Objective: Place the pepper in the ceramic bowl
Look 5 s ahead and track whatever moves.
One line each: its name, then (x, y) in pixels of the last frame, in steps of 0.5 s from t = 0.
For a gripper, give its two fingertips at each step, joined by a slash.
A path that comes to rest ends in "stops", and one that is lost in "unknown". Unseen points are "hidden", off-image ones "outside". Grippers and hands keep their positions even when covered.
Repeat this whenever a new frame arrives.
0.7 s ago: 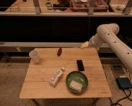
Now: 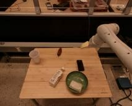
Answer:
robot's right gripper: (95, 50)/(81, 48) (95, 50)/(81, 48) (95, 50)/(81, 48) (95, 50)/(81, 48) (91, 47)/(78, 46) (73, 36)/(60, 37) (71, 35)/(57, 36) (67, 42)/(55, 43) (64, 45)/(53, 46) (63, 49)/(53, 49) (63, 50)/(53, 51)

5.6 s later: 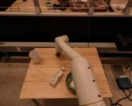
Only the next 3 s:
dark red pepper: (58, 52) (69, 47) (77, 48) (78, 51) (76, 67) (78, 78) (80, 84)
robot's right gripper: (59, 53)/(56, 53) (68, 48)/(67, 48) (78, 48)/(77, 48) (79, 52)/(78, 53) (76, 67)/(75, 67) (80, 86)/(77, 89) (84, 78)/(74, 83)

